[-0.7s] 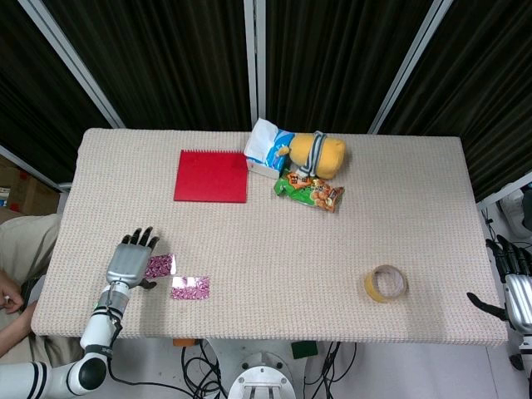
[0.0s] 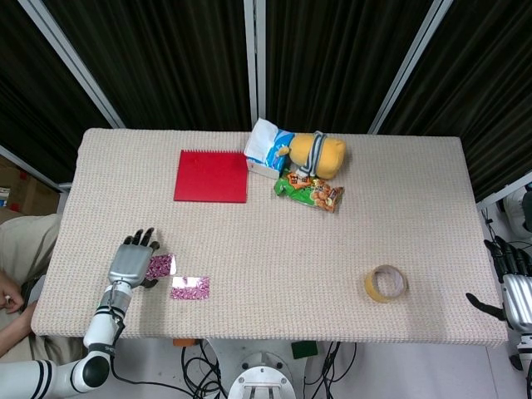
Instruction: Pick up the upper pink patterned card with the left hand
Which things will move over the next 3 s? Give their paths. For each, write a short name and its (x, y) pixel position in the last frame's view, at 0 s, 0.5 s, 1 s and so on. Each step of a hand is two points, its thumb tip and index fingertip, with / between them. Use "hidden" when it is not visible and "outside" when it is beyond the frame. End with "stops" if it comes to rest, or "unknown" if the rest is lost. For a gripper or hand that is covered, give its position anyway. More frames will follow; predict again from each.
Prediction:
pink patterned card: (157, 267) (154, 265) (162, 269) (178, 283) (187, 289) stops
left robot hand: (157, 281)/(157, 245) (150, 277)/(155, 251) (157, 281)/(162, 255) (171, 294)/(178, 268) (180, 300)/(186, 274) (180, 301)/(187, 271) (179, 289)/(182, 247)

